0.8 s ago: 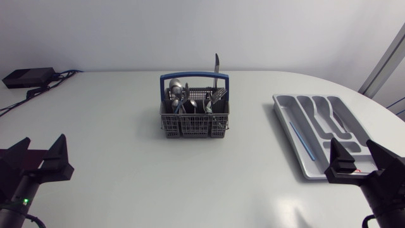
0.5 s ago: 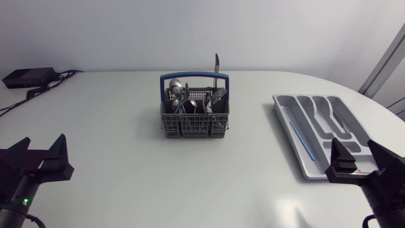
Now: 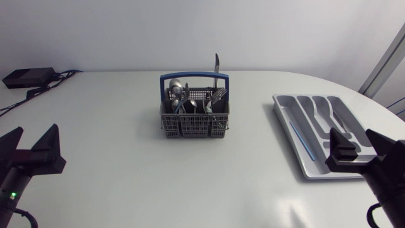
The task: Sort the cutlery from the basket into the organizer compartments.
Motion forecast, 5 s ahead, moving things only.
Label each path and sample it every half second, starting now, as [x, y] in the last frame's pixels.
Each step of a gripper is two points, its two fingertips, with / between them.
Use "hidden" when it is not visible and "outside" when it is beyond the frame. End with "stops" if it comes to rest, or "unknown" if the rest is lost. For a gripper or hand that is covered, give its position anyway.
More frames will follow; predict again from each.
grey cutlery basket with blue handle: [194, 110] [194, 110] [194, 110] [194, 110] [194, 110] [194, 110] [195, 110] [194, 121] [190, 142] [190, 149] [190, 149]
robot's left gripper: [27, 131]/[64, 129] [62, 110]/[94, 112] [110, 108]/[132, 112] [131, 95]/[149, 105] [152, 93]/[167, 102] [160, 90]/[173, 98] [167, 91]/[172, 94] [165, 101]/[169, 103] [154, 129]/[158, 133] [139, 117]/[155, 134] [137, 136]/[153, 163]
robot's right gripper: [329, 129]/[367, 132] [308, 111]/[342, 112] [279, 115]/[306, 115] [252, 122]/[274, 113] [236, 110]/[253, 101] [224, 97]/[239, 87] [224, 95]/[227, 93] [227, 105]/[230, 103] [228, 132]/[232, 129] [234, 139]/[253, 122] [254, 158]/[274, 136]

